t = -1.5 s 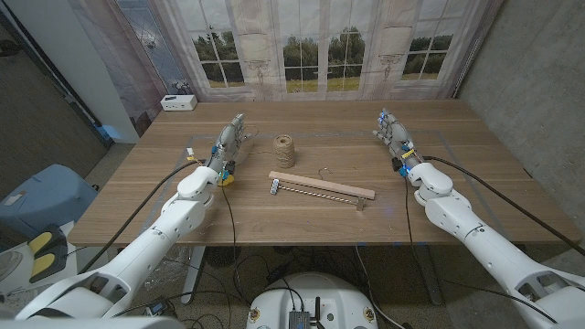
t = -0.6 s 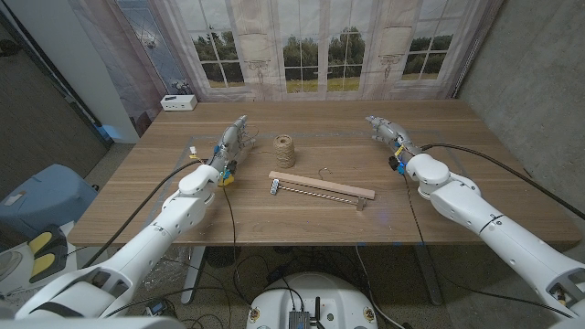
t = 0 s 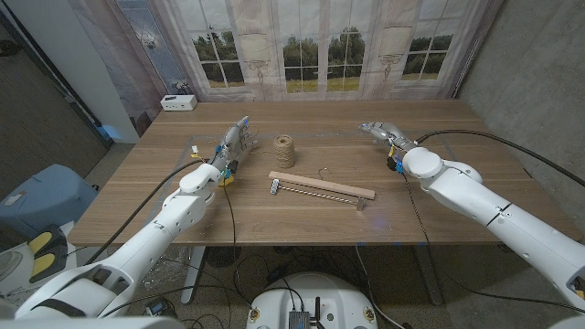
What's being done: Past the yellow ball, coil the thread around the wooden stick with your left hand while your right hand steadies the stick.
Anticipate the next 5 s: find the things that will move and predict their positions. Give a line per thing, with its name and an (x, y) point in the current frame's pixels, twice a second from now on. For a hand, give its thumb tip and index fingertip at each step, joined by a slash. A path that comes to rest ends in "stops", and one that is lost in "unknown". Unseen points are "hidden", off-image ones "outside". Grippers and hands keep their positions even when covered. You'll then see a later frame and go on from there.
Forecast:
right hand: (373, 142)/(359, 126) (365, 142)/(357, 133) (357, 143)/(355, 139) (353, 149)/(356, 143) (350, 159)/(356, 150) (347, 167)/(353, 155) (342, 173)/(347, 160) (337, 180)/(341, 165) (338, 189)/(339, 171) (347, 192)/(343, 176) (350, 189)/(345, 174)

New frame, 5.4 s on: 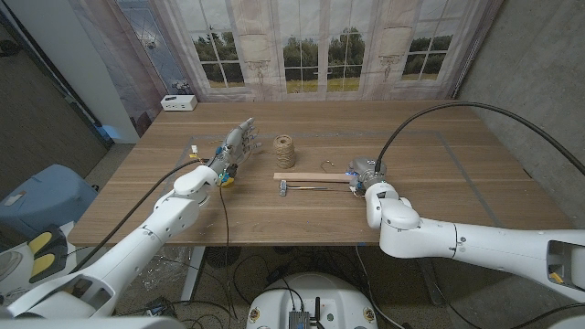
spool of twine: (284, 152) (284, 152) (284, 152) (284, 152) (284, 152) (284, 152) (283, 152) (279, 153) (276, 142) (276, 127) (276, 113)
wooden clip hanger: (325, 180) (331, 179) (339, 180) (353, 177) (364, 173) (368, 169) (369, 168) (368, 168) (367, 167) (356, 164) (344, 159)
left hand: (261, 144)/(252, 118) (269, 127)/(260, 119) (279, 130)/(266, 113) (285, 134)/(273, 115) (291, 140)/(282, 119) (292, 143)/(288, 126) (288, 148)/(289, 134) (282, 151)/(282, 136) (286, 144)/(277, 127) (285, 129)/(272, 113) (284, 114)/(268, 100)
right hand: (352, 186)/(347, 172) (358, 186)/(353, 173) (367, 187)/(360, 173) (382, 184)/(377, 168) (394, 181)/(389, 164) (399, 177)/(395, 162) (400, 176)/(396, 161) (399, 175)/(395, 161) (398, 175)/(390, 159) (388, 170)/(381, 156) (377, 165)/(370, 152)

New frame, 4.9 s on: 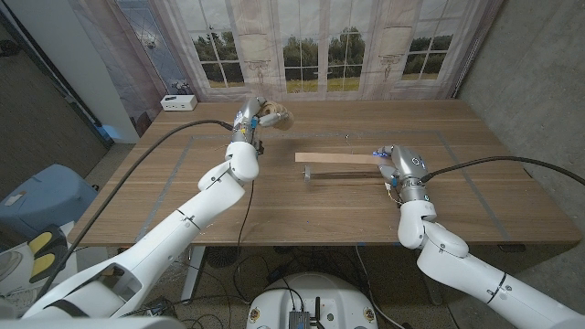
spool of twine: (276, 115) (278, 105) (285, 95) (293, 88) (301, 84) (305, 84) (306, 90) (308, 105) (308, 120) (304, 131) (289, 133)
wooden clip hanger: (347, 161) (333, 154) (320, 145) (309, 139) (303, 136) (302, 132) (309, 122) (320, 110) (328, 100) (333, 92) (337, 88)
left hand: (283, 116)/(268, 102) (286, 103)/(268, 92) (291, 92)/(273, 83) (298, 84)/(280, 76) (305, 80)/(287, 72) (309, 80)/(291, 72) (309, 85)/(292, 79) (311, 99)/(294, 93) (311, 113)/(294, 108) (308, 123)/(291, 121) (293, 124)/(278, 124)
right hand: (380, 167)/(373, 154) (363, 158)/(357, 145) (350, 150)/(344, 138) (339, 145)/(333, 133) (332, 141)/(326, 129) (331, 138)/(326, 126) (337, 134)/(335, 120) (347, 127)/(347, 112) (354, 119)/(354, 104) (360, 113)/(360, 98) (365, 112)/(367, 99)

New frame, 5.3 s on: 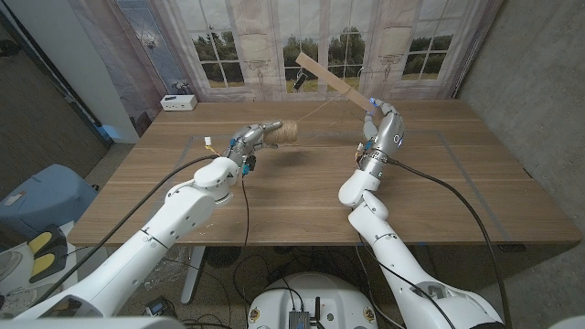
spool of twine: (280, 133) (266, 124) (262, 114) (258, 104) (264, 94) (272, 86) (280, 77) (288, 79) (297, 88) (296, 100) (294, 113)
wooden clip hanger: (340, 87) (332, 92) (324, 106) (316, 119) (312, 126) (308, 132) (304, 137) (308, 133) (317, 122) (328, 113) (338, 104)
left hand: (282, 123)/(269, 125) (269, 115)/(255, 117) (264, 105)/(251, 107) (260, 94)/(247, 97) (265, 85)/(252, 88) (274, 75)/(260, 79) (282, 66)/(268, 70) (290, 68)/(276, 71) (299, 78)/(285, 80) (297, 91)/(284, 93) (296, 104)/(283, 106)
right hand: (368, 112)/(371, 100) (363, 114)/(363, 99) (357, 120)/(355, 106) (350, 127)/(346, 114) (345, 131)/(340, 119) (340, 135)/(333, 123) (335, 139)/(327, 127) (336, 135)/(331, 122) (345, 127)/(340, 115) (355, 124)/(353, 112) (366, 122)/(367, 109)

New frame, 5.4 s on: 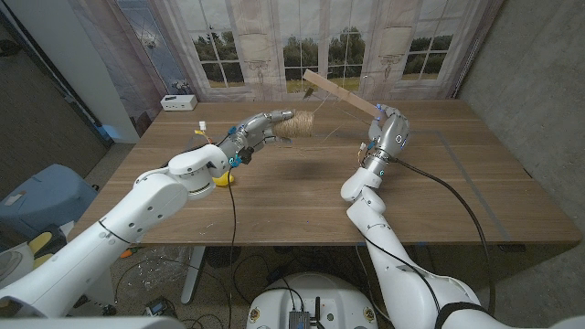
spool of twine: (293, 123) (282, 122) (271, 121) (261, 120) (256, 111) (252, 103) (255, 95) (265, 88) (276, 83) (287, 84) (295, 91)
wooden clip hanger: (346, 97) (349, 93) (353, 90) (356, 86) (332, 99) (315, 112) (303, 123) (298, 132) (297, 136) (303, 132) (312, 124)
left hand: (294, 114)/(282, 116) (282, 113)/(272, 117) (270, 111)/(263, 117) (258, 110)/(253, 118) (252, 99)/(248, 108) (250, 90)/(244, 101) (253, 82)/(248, 92) (264, 76)/(257, 84) (275, 71)/(267, 79) (287, 72)/(277, 79) (295, 79)/(285, 85)
right hand: (375, 120)/(378, 106) (376, 117)/(379, 104) (377, 114)/(381, 101) (378, 111)/(383, 99) (364, 115)/(363, 102) (351, 121)/(347, 108) (340, 127)/(334, 114) (333, 132)/(326, 120) (330, 135)/(323, 123) (332, 134)/(326, 122) (339, 130)/(335, 118)

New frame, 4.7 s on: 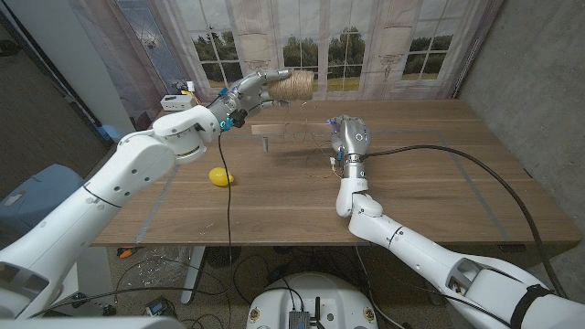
spool of twine: (291, 85) (296, 96) (294, 107) (292, 118) (283, 124) (271, 129) (261, 131) (252, 134) (245, 138) (237, 142) (231, 145)
wooden clip hanger: (306, 130) (317, 119) (327, 109) (336, 99) (346, 90) (353, 86) (348, 94) (339, 106) (336, 118) (333, 127) (331, 134)
left hand: (292, 73)/(281, 80) (297, 84)/(286, 90) (295, 96)/(284, 101) (292, 107)/(282, 112) (284, 113)/(273, 120) (272, 118)/(262, 124) (263, 121)/(251, 126) (257, 125)/(242, 127) (252, 131)/(234, 128) (245, 137)/(228, 130) (240, 141)/(223, 132)
right hand: (334, 133)/(328, 121) (342, 129)/(341, 115) (351, 126)/(352, 112) (360, 122)/(364, 109) (368, 119)/(373, 107) (373, 116)/(378, 104) (372, 118)/(373, 106) (368, 124)/(367, 111) (365, 131)/(361, 118) (361, 137)/(357, 125) (357, 142)/(354, 130)

